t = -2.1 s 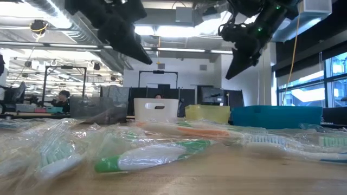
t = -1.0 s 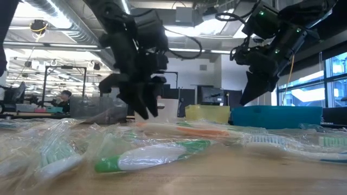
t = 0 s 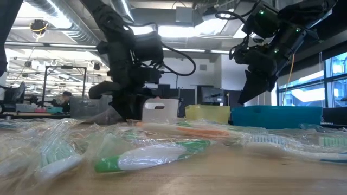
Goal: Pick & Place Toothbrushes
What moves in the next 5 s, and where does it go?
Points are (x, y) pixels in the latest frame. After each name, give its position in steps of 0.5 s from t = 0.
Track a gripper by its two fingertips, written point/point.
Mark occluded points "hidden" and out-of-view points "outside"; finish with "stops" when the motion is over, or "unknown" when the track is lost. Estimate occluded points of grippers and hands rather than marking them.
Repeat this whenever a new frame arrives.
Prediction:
wrapped orange toothbrush: (135, 125) (131, 125) (117, 113) (124, 80) (116, 77) (104, 81) (104, 94) (101, 104) (100, 106) (100, 107) (99, 111)
robot's left gripper: (135, 130)/(132, 131) (124, 133)/(122, 134) (114, 114)/(113, 114) (121, 80)/(120, 80) (108, 72)/(108, 72) (98, 83)/(99, 83) (101, 97)/(102, 98) (98, 105)/(99, 106) (97, 107)/(98, 108) (95, 107)/(100, 108) (93, 98)/(102, 101)

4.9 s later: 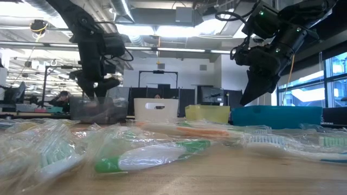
wrapped pale purple toothbrush: (329, 131) (329, 131) (329, 131) (329, 131) (329, 131) (329, 131) (329, 132) (325, 132) (315, 128) (284, 111) (254, 94)
robot's left gripper: (93, 100)/(101, 104) (92, 95)/(101, 98) (97, 98)/(104, 100) (105, 82)/(112, 81) (109, 78)/(114, 76) (123, 74)/(127, 70) (124, 90)/(127, 89) (124, 92)/(128, 91) (124, 93)/(127, 91) (124, 93)/(128, 90) (146, 79)/(151, 74)
robot's right gripper: (242, 104)/(242, 104) (245, 105)/(245, 106) (268, 100)/(269, 101) (309, 105)/(310, 105) (326, 108)/(331, 110) (324, 121)/(339, 122) (323, 136)/(343, 136) (330, 141)/(341, 141) (340, 136)/(342, 136) (305, 118)/(306, 118) (252, 96)/(253, 97)

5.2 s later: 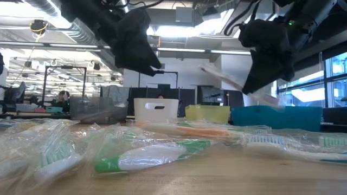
wrapped pale purple toothbrush: (242, 88) (222, 64) (201, 41) (187, 28) (182, 30) (181, 32) (179, 36) (174, 54) (163, 65) (157, 81) (156, 94)
robot's left gripper: (155, 75)/(161, 68) (167, 62)/(171, 52) (176, 34)/(177, 20) (177, 20)/(177, 4) (180, 13)/outside (180, 14)/(180, 10) (180, 19)/(180, 18) (176, 42)/(176, 41) (168, 52)/(168, 52) (159, 72)/(160, 71) (162, 84)/(163, 84)
robot's right gripper: (245, 92)/(245, 93) (221, 77)/(221, 77) (196, 48)/(196, 49) (185, 30)/(186, 31) (181, 40)/(182, 41) (181, 39)/(181, 40) (182, 45)/(183, 48) (194, 61)/(198, 68) (205, 71)/(207, 77) stops

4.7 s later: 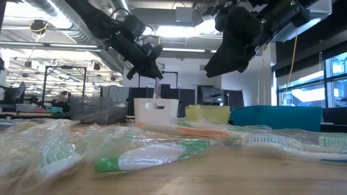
wrapped pale purple toothbrush: (157, 90) (156, 97) (155, 101) (155, 102) (155, 105) (155, 108) hidden hidden hidden hidden hidden
robot's left gripper: (161, 80)/(162, 79) (162, 87)/(163, 86) (161, 96)/(162, 95) (160, 96)/(163, 95) (158, 97)/(164, 95) (159, 88)/(165, 85) (156, 82)/(161, 78) (157, 83)/(160, 77) (151, 87)/(154, 81) stops
robot's right gripper: (206, 70)/(208, 76) (206, 71)/(208, 76) (206, 70)/(208, 76) (209, 74)/(210, 78) (211, 76)/(211, 79) (214, 79)/(214, 81) (224, 90)/(216, 87) (226, 111)/(216, 106) (221, 128)/(211, 121) (222, 137)/(213, 132) (229, 137)/(224, 136)

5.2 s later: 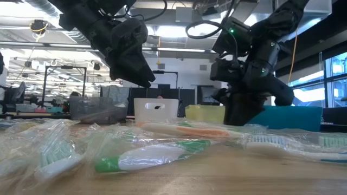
wrapped blue toothbrush: (226, 127) (239, 112) (244, 89) (217, 72) (210, 80) (205, 90) (204, 100) (209, 103) (207, 110) stops
robot's left gripper: (150, 87)/(154, 81) (149, 87)/(153, 82) (149, 87)/(153, 82) (148, 88)/(151, 83) (147, 87)/(149, 82) (145, 89)/(147, 84) (144, 89)/(147, 85) (131, 96)/(132, 89) (94, 101)/(80, 94) (83, 93)/(54, 94) (69, 122)/(34, 126)
robot's right gripper: (233, 137)/(230, 137) (246, 114)/(244, 114) (250, 92)/(249, 92) (217, 73)/(217, 74) (203, 74)/(204, 75) (205, 87)/(205, 87) (202, 98)/(203, 99) (207, 105)/(208, 106) (207, 106)/(210, 107) (203, 102)/(210, 105) (203, 92)/(209, 95)

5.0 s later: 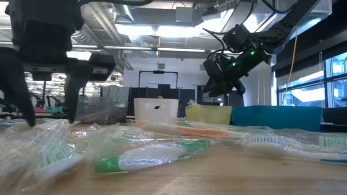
wrapped orange and white toothbrush: (39, 131) (39, 131) (39, 131) (43, 129) (66, 117) (61, 98) (87, 72) (103, 58) (105, 62) (107, 69) (107, 79)
wrapped green and white toothbrush: (160, 154) (160, 154) (160, 154) (163, 156) (174, 160) stops
wrapped mint-bristled toothbrush: (73, 152) (73, 152) (73, 152) (84, 151) (123, 147) (118, 148) stops
wrapped cream-bristled toothbrush: (22, 152) (22, 152) (22, 152) (38, 148) (96, 130) (89, 138) (84, 142) (80, 145) stops
robot's left gripper: (69, 122)/(34, 126) (62, 140)/(26, 146) (46, 140)/(31, 142) (47, 138)/(40, 139) (61, 119)/(56, 119) (40, 94)/(35, 93) (60, 76)/(57, 76) (100, 54)/(100, 54) (101, 58)/(102, 58) (102, 74)/(103, 74) (106, 90)/(107, 91)
robot's right gripper: (203, 92)/(209, 95) (202, 93)/(206, 95) (203, 91)/(205, 93) (217, 85)/(218, 85) (230, 89)/(230, 89) (231, 88)/(231, 89) (228, 82)/(228, 82) (225, 76)/(225, 76) stops

